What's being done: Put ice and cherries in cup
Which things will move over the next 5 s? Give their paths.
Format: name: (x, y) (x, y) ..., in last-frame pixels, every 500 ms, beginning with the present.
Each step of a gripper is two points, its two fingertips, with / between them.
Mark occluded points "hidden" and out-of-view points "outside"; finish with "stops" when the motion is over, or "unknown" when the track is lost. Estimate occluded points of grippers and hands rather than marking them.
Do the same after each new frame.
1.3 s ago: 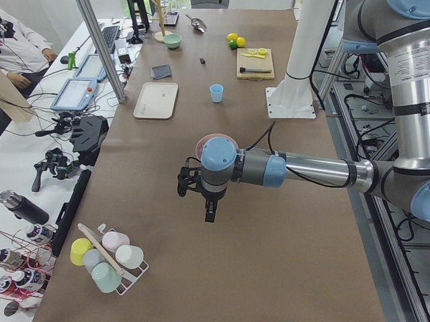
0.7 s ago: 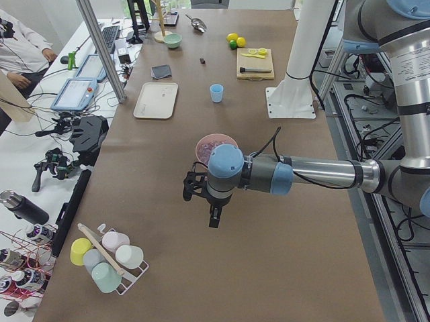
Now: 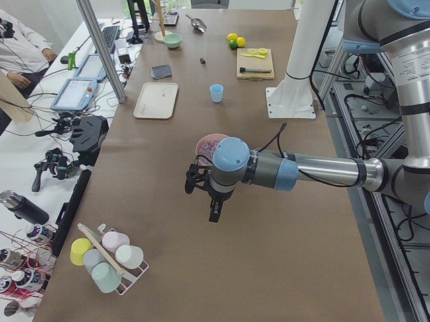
robot's left gripper: (213, 217)/(218, 193) (213, 216)/(219, 193) (212, 216)/(218, 192) (214, 216)/(219, 193) (214, 217)/(220, 193) (211, 203)/(217, 180) (206, 178)/(207, 157) (208, 157)/(206, 139) (213, 151)/(211, 135) (216, 152)/(213, 136) (218, 156)/(215, 142)
robot's right gripper: (219, 3)/outside (219, 4)/outside (219, 4)/outside (220, 5)/outside (220, 5)/(217, 0) (220, 6)/(216, 2) (221, 9)/(217, 4) stops

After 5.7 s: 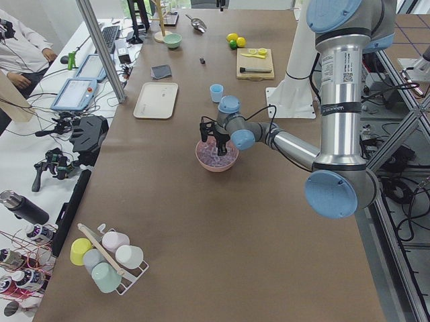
clear ice cube: (220, 154) (220, 154) (220, 154) (220, 154) (220, 154) (219, 141) (216, 117) (213, 89) (210, 86) (207, 83) (207, 82)
robot's left gripper: (220, 156)/(218, 147) (220, 156)/(219, 149) (221, 156)/(219, 149) (221, 156)/(220, 150) (222, 156)/(221, 152) (223, 149)/(222, 146) (219, 119)/(218, 115) (215, 91)/(215, 88) (212, 84)/(212, 81) stops

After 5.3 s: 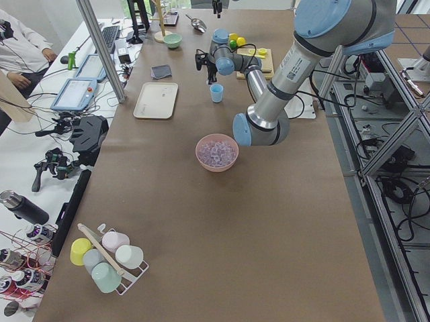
clear ice cube: (208, 82) (211, 85) (215, 87) (216, 88) hidden hidden hidden hidden hidden hidden hidden
clear ice cube: (215, 156) (215, 156) (215, 156) (215, 156) (215, 156) (215, 156) (215, 156) (215, 156) (215, 156) (215, 156) (215, 145)
robot's left gripper: (210, 84)/(210, 81) (215, 86)/(214, 83) (218, 87)/(216, 77) (215, 95)/(215, 84) (213, 125)/(215, 114) (218, 154)/(222, 142) (218, 160)/(221, 150) (216, 160)/(219, 152) (216, 162)/(218, 154) (218, 161)/(219, 154) (218, 158)/(219, 153)

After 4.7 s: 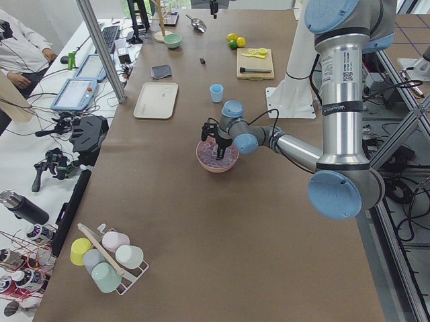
clear ice cube: (216, 156) (214, 135) (213, 113) (212, 92) (214, 88) (216, 85) (217, 85) (216, 89) hidden hidden hidden
robot's left gripper: (218, 160)/(219, 155) (218, 152)/(219, 148) (216, 127)/(217, 122) (214, 96)/(214, 91) (218, 88)/(218, 84) (221, 86)/(221, 82) (218, 87)/(219, 83) (217, 88)/(217, 82) (211, 90)/(212, 79) (209, 110)/(213, 100) (212, 139)/(217, 128)

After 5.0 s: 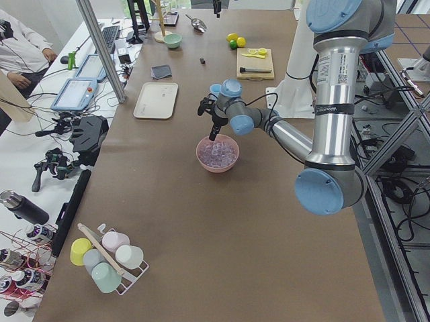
clear ice cube: (214, 149) (214, 149) (214, 149) (214, 149) (214, 149) (214, 148) (215, 143) (215, 138) (212, 118) (210, 100) (214, 92)
robot's left gripper: (212, 139)/(217, 128) (213, 149)/(218, 138) (214, 149)/(218, 137) (216, 149)/(220, 137) (217, 151)/(220, 139) (217, 150)/(219, 142) (218, 147)/(219, 143) (218, 142)/(219, 137) (214, 127)/(214, 122) (216, 96)/(216, 91) (222, 85)/(222, 81)

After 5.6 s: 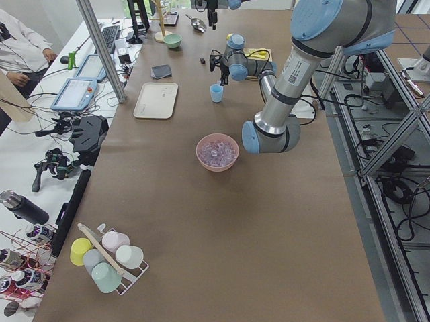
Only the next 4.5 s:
robot's left gripper: (222, 85)/(222, 81) (222, 87)/(222, 77) (222, 86)/(222, 74) (221, 86)/(221, 74) (221, 87)/(221, 75) (221, 88)/(221, 75) (220, 88)/(220, 75) (216, 97)/(218, 84) (210, 113)/(213, 100) (208, 116)/(212, 102)
robot's right gripper: (214, 29)/(210, 26) (212, 41)/(209, 37) (209, 53)/(206, 48) (207, 59)/(204, 55) (205, 59)/(203, 56) (204, 59)/(203, 57) (203, 57)/(202, 57) (205, 60)/(205, 60) (216, 70)/(216, 70) (222, 77)/(222, 77)

